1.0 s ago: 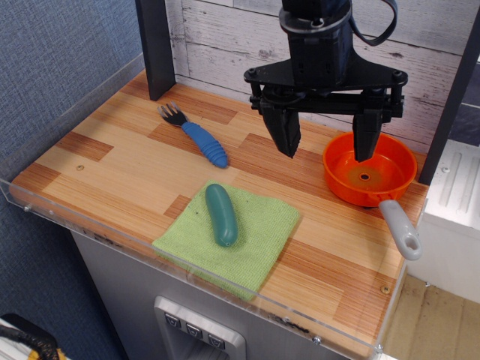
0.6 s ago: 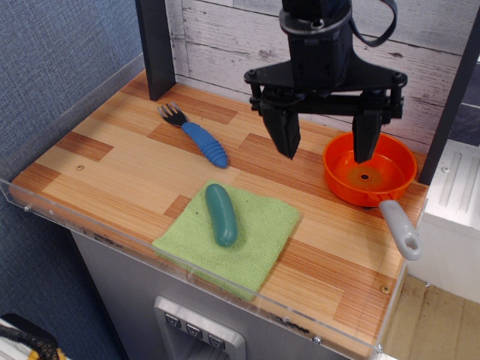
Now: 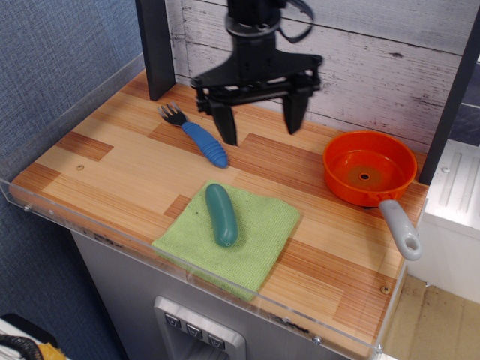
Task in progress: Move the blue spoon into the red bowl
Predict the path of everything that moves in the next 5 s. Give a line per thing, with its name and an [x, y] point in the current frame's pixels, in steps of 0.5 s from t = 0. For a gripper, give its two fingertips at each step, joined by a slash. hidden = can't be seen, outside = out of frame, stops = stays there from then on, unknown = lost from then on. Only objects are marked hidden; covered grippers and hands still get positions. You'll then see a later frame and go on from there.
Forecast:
blue-handled fork: [195, 137] [195, 137] [195, 137] [195, 137] [195, 137] [194, 125] [193, 113] [255, 118] [346, 145] [378, 170] [389, 175]
black robot gripper: [232, 145]/[293, 133] [211, 139]/[263, 125] [193, 137]/[239, 121] [182, 152]/[226, 136] [182, 157]/[218, 142] [185, 145]/[216, 132] [188, 132]/[214, 122] [247, 138]/[278, 128] [329, 166]/[369, 160] [361, 192]/[401, 187] [373, 196]/[411, 191]

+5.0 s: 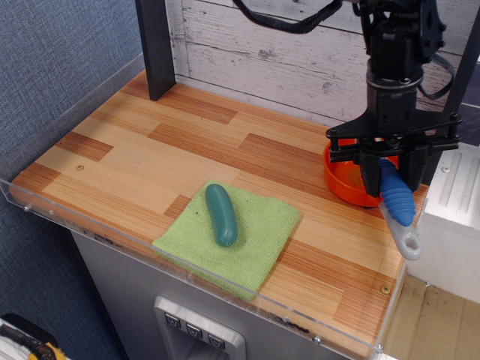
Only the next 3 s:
blue-handled fork: [389, 175] [386, 172] [373, 188] stops
black robot gripper: [373, 196]/[411, 191] [371, 191]/[407, 187] [355, 190]/[412, 184] [338, 174]/[403, 172] [284, 123]/[349, 130] [206, 119]/[271, 128] [127, 114]/[193, 125]

